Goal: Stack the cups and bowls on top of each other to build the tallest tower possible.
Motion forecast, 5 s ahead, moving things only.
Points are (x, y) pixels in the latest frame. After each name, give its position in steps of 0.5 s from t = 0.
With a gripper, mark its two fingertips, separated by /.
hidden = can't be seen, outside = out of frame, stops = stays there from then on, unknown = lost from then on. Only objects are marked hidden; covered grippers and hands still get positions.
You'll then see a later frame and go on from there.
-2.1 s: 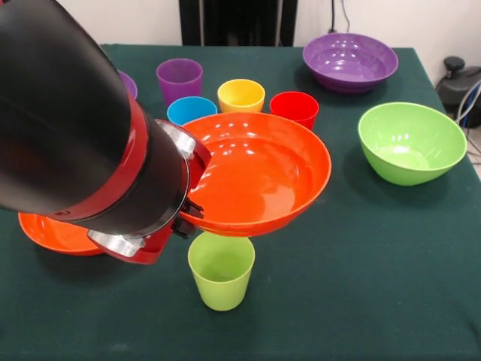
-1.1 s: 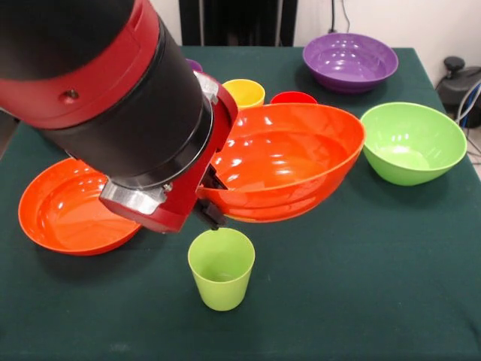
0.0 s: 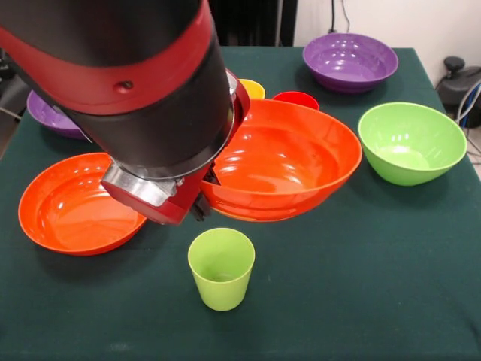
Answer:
orange bowl: (274, 159) (261, 164) (244, 165) (244, 160) (256, 153) (270, 146) (278, 146) (282, 149) (280, 158) (273, 177) (266, 190)
robot gripper: (220, 184)/(205, 217) (206, 191)/(189, 217) (187, 194)/(169, 216) (184, 188)/(164, 211) (194, 181)/(176, 207) (210, 179)/(193, 207) (220, 180)/(203, 209) (225, 185)/(209, 213) (226, 196)/(211, 222) (217, 212)/(202, 239) (211, 223)/(194, 250)

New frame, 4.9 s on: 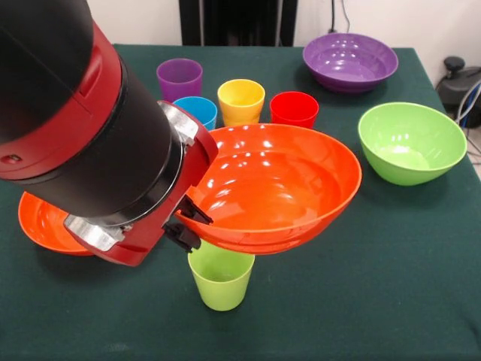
orange bowl: (268, 189) (261, 193) (254, 196) (244, 200) (239, 202) (240, 188) (241, 178) (247, 163) (251, 146) (252, 141) (259, 136)
robot gripper: (212, 222)/(195, 250) (205, 226)/(188, 252) (199, 230)/(181, 254) (192, 234)/(174, 256) (186, 235)/(169, 254) (186, 221)/(171, 240) (188, 211)/(172, 229) (197, 196)/(182, 215) (205, 183)/(192, 204) (207, 180)/(195, 202) (215, 178)/(204, 200)

